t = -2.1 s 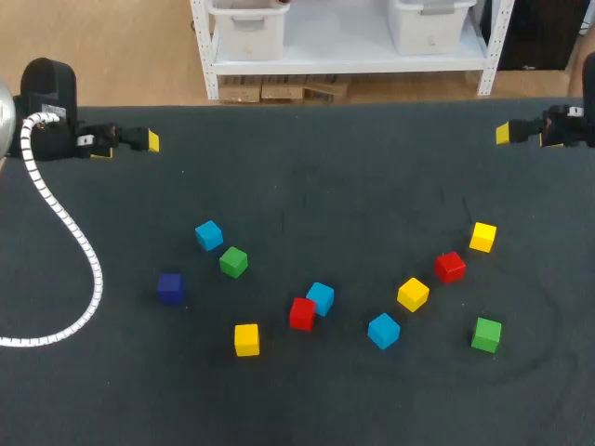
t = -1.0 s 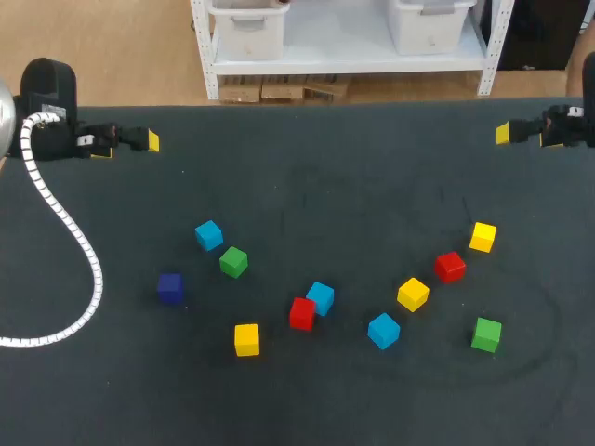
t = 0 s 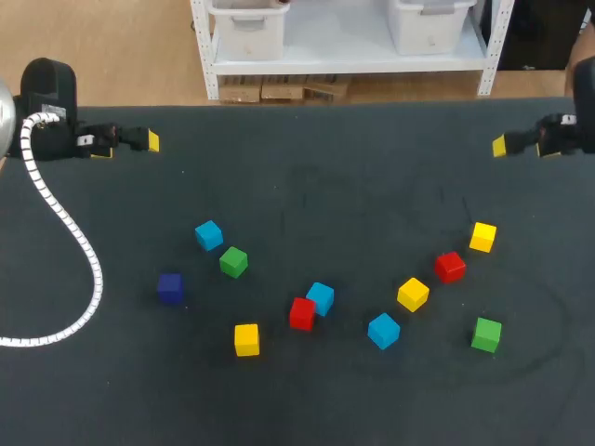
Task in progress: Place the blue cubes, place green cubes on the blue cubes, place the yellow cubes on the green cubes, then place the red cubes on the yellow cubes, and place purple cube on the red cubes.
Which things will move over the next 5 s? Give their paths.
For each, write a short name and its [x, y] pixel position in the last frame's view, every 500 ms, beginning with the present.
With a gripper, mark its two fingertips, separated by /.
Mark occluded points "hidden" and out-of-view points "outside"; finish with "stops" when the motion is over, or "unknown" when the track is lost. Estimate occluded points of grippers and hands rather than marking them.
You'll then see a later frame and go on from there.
light blue cube: [384, 331] [384, 331] [384, 331] [384, 331] [384, 331] [384, 331] [382, 327] [381, 307] [383, 276] [381, 260] [383, 245]
robot's right gripper: [498, 152]/[539, 152] [458, 213]/[495, 190] [435, 279]/[469, 241] [408, 334]/[439, 287] [382, 350]/[409, 307] [374, 354]/[402, 313] [385, 345]/[397, 326] [390, 317]/[396, 300] [391, 285]/[394, 271] [390, 265]/[397, 252] [395, 250]/[396, 235]

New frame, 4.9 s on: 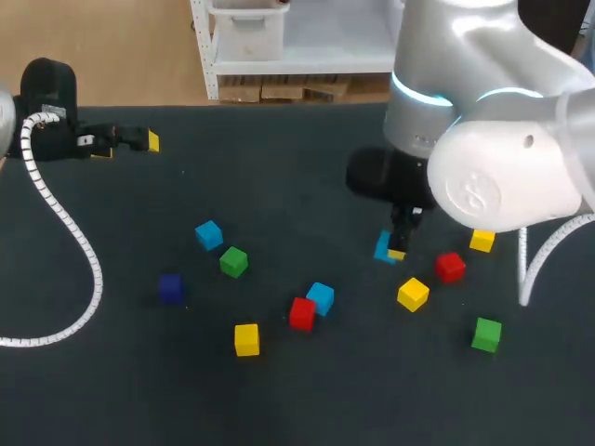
light blue cube: [388, 248] [365, 232] [361, 229] [364, 229] [366, 232] [363, 234] [363, 232] [364, 234] stops
robot's right gripper: [397, 255]/[399, 240] [375, 238]/[372, 223] [372, 233]/[369, 219] [374, 237]/[369, 217] [375, 245]/[371, 206] [367, 239]/[371, 225] [373, 235]/[372, 222] [372, 236]/[368, 222] [374, 255]/[366, 217] [366, 249]/[370, 211] [371, 237]/[370, 223]

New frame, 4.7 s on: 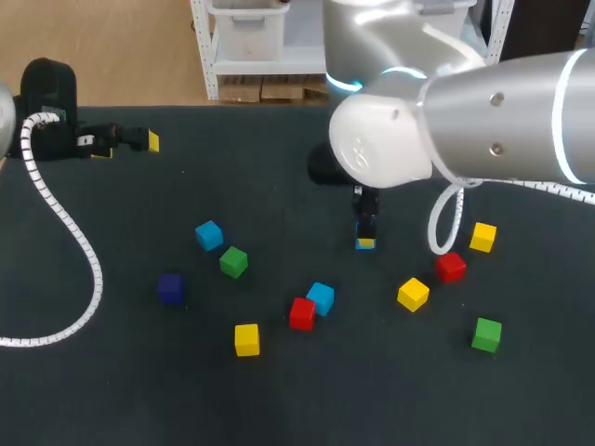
robot's right gripper: [368, 245]/[370, 214] [370, 236]/[370, 223] [374, 238]/[372, 226] [373, 243]/[370, 224] [371, 229]/[374, 193] [367, 211]/[384, 184] [377, 296]/[377, 255] [373, 336]/[358, 283] [375, 335]/[342, 283] [368, 346]/[326, 299] [350, 333]/[309, 290]

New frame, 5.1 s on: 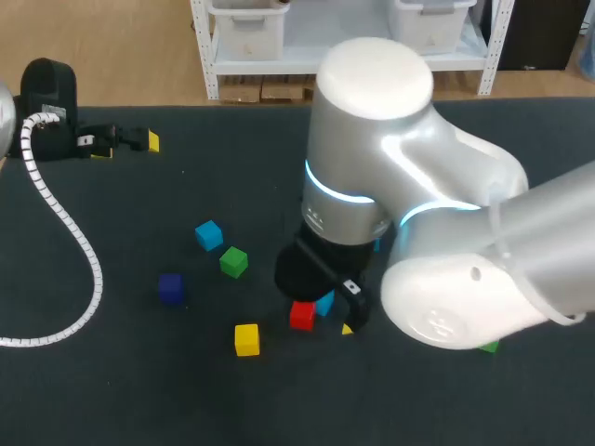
light blue cube: [320, 299] [320, 299] [318, 282] [319, 265] [328, 249] [337, 234] [341, 233] [344, 236] stops
robot's right gripper: [346, 328]/[306, 286] [337, 314]/[297, 275] [326, 292]/[310, 275] [330, 260]/[322, 245] [335, 234]/[334, 218] [346, 231]/[345, 216] [352, 237]/[352, 222] [350, 239]/[350, 224] [347, 249]/[347, 208] [347, 242]/[346, 217] [343, 235]/[344, 221]

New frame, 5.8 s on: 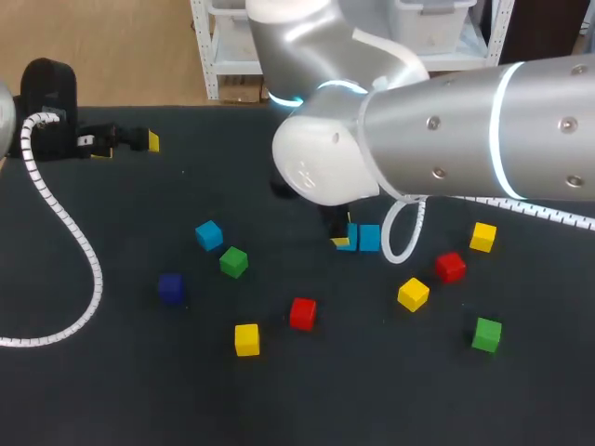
robot's right gripper: [344, 242]/[345, 229] [343, 243]/[343, 229] [343, 245]/[344, 230] [344, 255]/[345, 215] [346, 246]/[346, 221] [344, 242]/[345, 222] [342, 247]/[344, 206] [363, 211]/[371, 173] [395, 182]/[418, 153] [426, 155]/[462, 136] [460, 136]/[504, 134]

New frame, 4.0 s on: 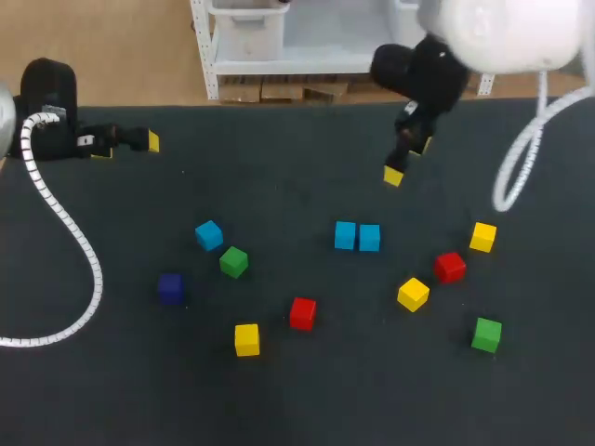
robot's left gripper: [110, 152]/[153, 146] [110, 152]/[153, 146] [110, 152]/[153, 146] [110, 152]/[153, 146] [110, 152]/[153, 146] [110, 152]/[153, 146] [110, 152]/[153, 146] [121, 165]/[165, 169] [136, 189]/[180, 202] [173, 210]/[207, 233] [189, 220]/[218, 250]
robot's right gripper: [395, 182]/[418, 153] [426, 155]/[462, 136] [460, 136]/[504, 134] [476, 116]/[523, 115] [477, 122]/[524, 120] stops

